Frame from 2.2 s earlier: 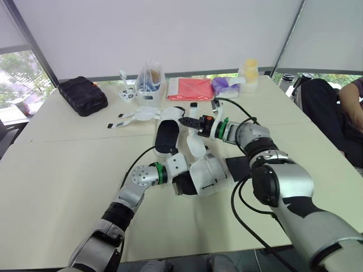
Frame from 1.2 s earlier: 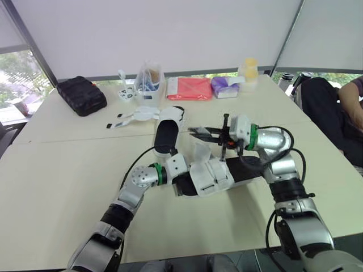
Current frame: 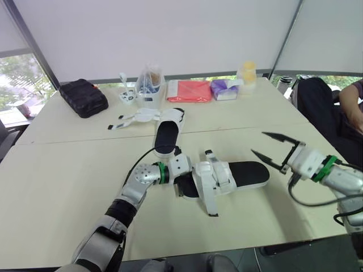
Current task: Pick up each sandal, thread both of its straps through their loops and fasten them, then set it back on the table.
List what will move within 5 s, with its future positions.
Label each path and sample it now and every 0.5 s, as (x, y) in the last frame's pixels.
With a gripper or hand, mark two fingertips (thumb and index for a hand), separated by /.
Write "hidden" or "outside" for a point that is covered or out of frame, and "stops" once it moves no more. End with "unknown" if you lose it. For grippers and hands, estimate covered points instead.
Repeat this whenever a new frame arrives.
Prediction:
right gripper: (262, 133)/(251, 150) (227, 197)/(222, 214) (215, 204)/(213, 210) (210, 182)/(210, 183) (209, 172)/(209, 173) (208, 173)/(207, 174) (206, 174)/(206, 176) (208, 173)/(207, 175) (208, 169)/(207, 170) (209, 172)/(208, 173) (212, 173)/(211, 175)

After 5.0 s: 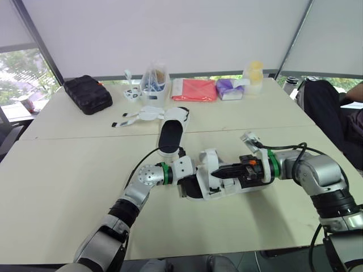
right gripper: (212, 173)/(211, 175) (210, 177)/(210, 179) (209, 181)/(209, 182) (209, 170)/(208, 172) (211, 172)/(210, 173) (212, 177)/(212, 179) (216, 180)/(216, 182) (219, 181)/(219, 183) (218, 183)/(218, 184) (219, 183)/(220, 184) (223, 184)/(225, 185)

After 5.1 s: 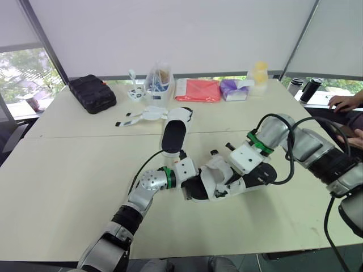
right gripper: (224, 184)/(225, 185) (220, 191)/(221, 193) (216, 199)/(216, 201) (212, 207)/(212, 210) (204, 193)/(203, 210) (206, 198)/(201, 208) (198, 203)/(195, 206) (198, 199)/(196, 201) (201, 177)/(200, 179) (203, 171)/(202, 173) (205, 170)/(204, 172)
hand on the right: (355, 131)/(338, 137) (357, 132)/(342, 139) (359, 134)/(345, 141) (361, 135)/(349, 143) (359, 146)/(348, 154) (349, 145)/(344, 154) (340, 146)/(342, 153) (338, 147)/(341, 153) stops
hand on the left: (341, 111)/(334, 112) (338, 116)/(332, 116) (336, 120)/(329, 120) (333, 125)/(327, 124) (337, 132)/(332, 133) outside outside outside outside outside (305, 114)/(298, 109)

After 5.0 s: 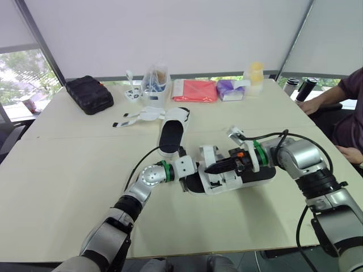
right gripper: (205, 170)/(204, 172) (206, 172)/(205, 174) (207, 179)/(206, 180) (211, 178)/(210, 184) (222, 179)/(217, 193) (223, 188)/(217, 202) (219, 199)/(215, 208) (215, 218)/(214, 221) (214, 222)/(213, 225) (205, 190)/(202, 195) (203, 166)/(198, 177)
hand on the right: (336, 146)/(341, 153) (336, 146)/(341, 153) (336, 146)/(341, 153) (334, 144)/(341, 152) (331, 140)/(337, 148) (331, 142)/(336, 149) (335, 147)/(339, 153) (340, 152)/(344, 158) (345, 156)/(349, 161) stops
hand on the left: (305, 114)/(298, 109) (329, 132)/(323, 130) (358, 160)/(356, 164) (361, 163)/(357, 166) (361, 155)/(358, 159) (358, 152)/(352, 154) outside outside (351, 118)/(343, 121) (341, 128)/(334, 129) (335, 134)/(328, 134)

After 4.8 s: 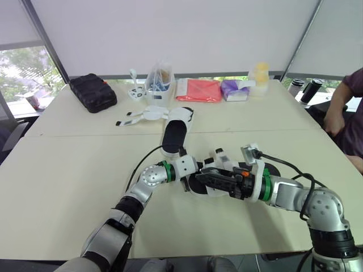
right gripper: (200, 171)/(195, 177) (206, 159)/(202, 176) (226, 146)/(221, 169) (226, 184)/(232, 208) (210, 194)/(213, 211) (210, 209)/(211, 214) (201, 179)/(201, 183) (200, 166)/(200, 170) (201, 161)/(200, 163) (204, 154)/(201, 159) (209, 145)/(202, 158)
hand on the right: (345, 155)/(349, 161) (346, 155)/(349, 161) (345, 154)/(349, 160) (340, 151)/(343, 157) stops

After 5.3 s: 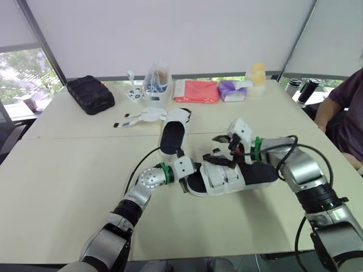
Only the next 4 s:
white sandal with black insole: (231, 176) (227, 176) (226, 176) (227, 166) (240, 147) (262, 131) (265, 137) (267, 138) (269, 139)
left gripper: (209, 166)/(210, 169) (197, 169)/(198, 173) (171, 168)/(171, 171) (171, 173)/(171, 175) (175, 167)/(175, 169) (179, 154)/(179, 156) (171, 144)/(172, 147) (165, 127)/(166, 131) (173, 116)/(174, 121)
right gripper: (212, 139)/(202, 158) (237, 131)/(225, 141) (237, 172)/(236, 174) (226, 161)/(225, 162) (235, 136)/(234, 138) (261, 113)/(258, 116) (259, 128)/(242, 133) (234, 130)/(210, 143) (218, 122)/(196, 140)
hand on the right: (342, 153)/(345, 159) (340, 146)/(344, 153) (338, 144)/(342, 151) (336, 143)/(340, 149) (331, 140)/(335, 146) (325, 135)/(329, 142) (322, 136)/(326, 143) (326, 140)/(330, 146) (331, 142)/(334, 148)

